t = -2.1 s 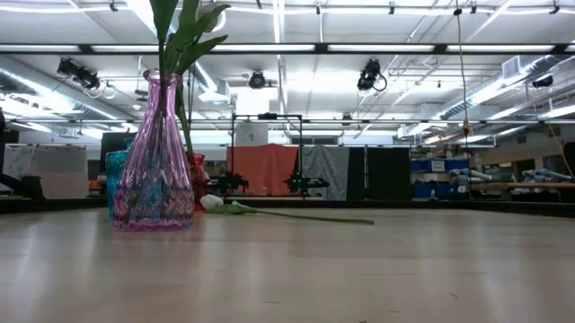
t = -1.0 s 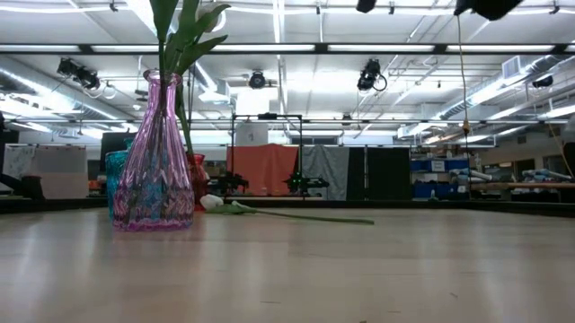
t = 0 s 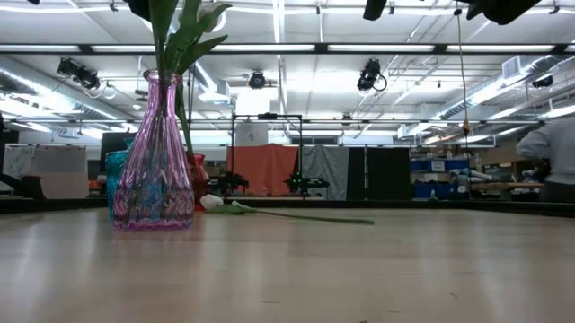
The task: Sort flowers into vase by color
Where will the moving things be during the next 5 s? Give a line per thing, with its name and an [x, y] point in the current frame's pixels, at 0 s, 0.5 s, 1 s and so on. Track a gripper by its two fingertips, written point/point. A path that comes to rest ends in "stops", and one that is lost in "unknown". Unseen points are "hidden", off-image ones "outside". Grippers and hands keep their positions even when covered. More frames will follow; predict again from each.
white tulip with long green stem: [277, 214] [277, 214] [277, 214] [277, 214] [277, 214] [285, 173] [293, 132] [301, 91] [303, 32] [307, 6] [310, 4]
robot's left gripper: outside [164, 4]/[162, 3] [183, 37]/[167, 25] [157, 40]/[137, 24] [156, 48]/[138, 33] [158, 49]/[140, 34] [156, 45]/[138, 29] outside outside outside outside
robot's right gripper: outside outside [271, 39]/[275, 56] [253, 143]/[264, 148] [254, 203]/[264, 201] [259, 221]/[268, 218] [271, 215]/[271, 215] [291, 97]/[291, 97] outside outside outside

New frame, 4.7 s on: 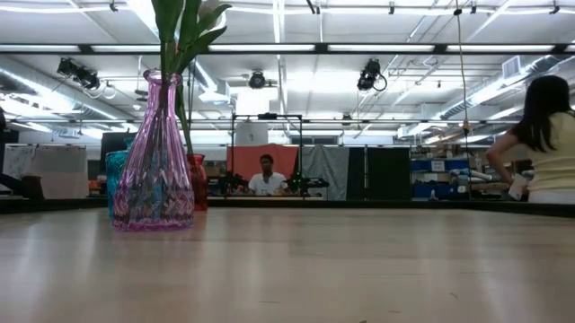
white tulip with long green stem: [310, 4] [310, 4] hidden hidden hidden hidden [152, 25] [154, 55] [171, 85] [198, 101] [218, 105]
blue glass vase: [134, 182] [134, 182] [134, 182] [134, 182] [134, 182] [134, 182] [134, 182] [135, 182] [155, 183] [195, 184] [226, 185]
white tulip with long green stem: [164, 106] [164, 106] [164, 106] [164, 106] [164, 106] [164, 106] [164, 106] [165, 106] [178, 109] [208, 117] [230, 124]
robot's left gripper: outside outside outside outside outside outside [156, 30]/[156, 30] [159, 63]/[159, 63] [173, 94]/[173, 94] [195, 96]/[195, 96] [227, 110]/[227, 110]

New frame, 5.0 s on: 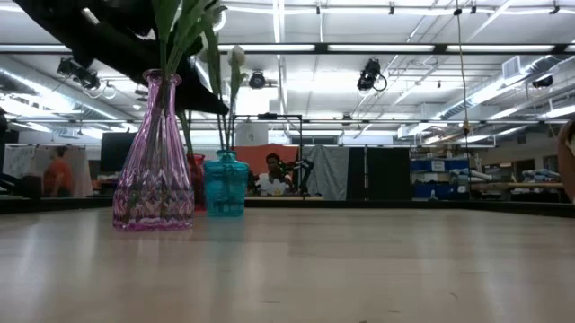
white tulip with long green stem: [218, 105] [232, 110] stops
blue glass vase: [226, 185] [243, 186] stops
white tulip with long green stem: [230, 124] [242, 127] stops
robot's left gripper: [227, 110]/[227, 110] [243, 119]/[243, 119] [243, 119]/[243, 116] [221, 105]/[220, 99] [178, 65]/[175, 56] [150, 62]/[145, 50] [152, 66]/[147, 54] [158, 89]/[155, 81] stops
robot's right gripper: outside outside outside outside outside outside/[407, 6] [436, 34]/[436, 34] [439, 54]/[438, 55] stops

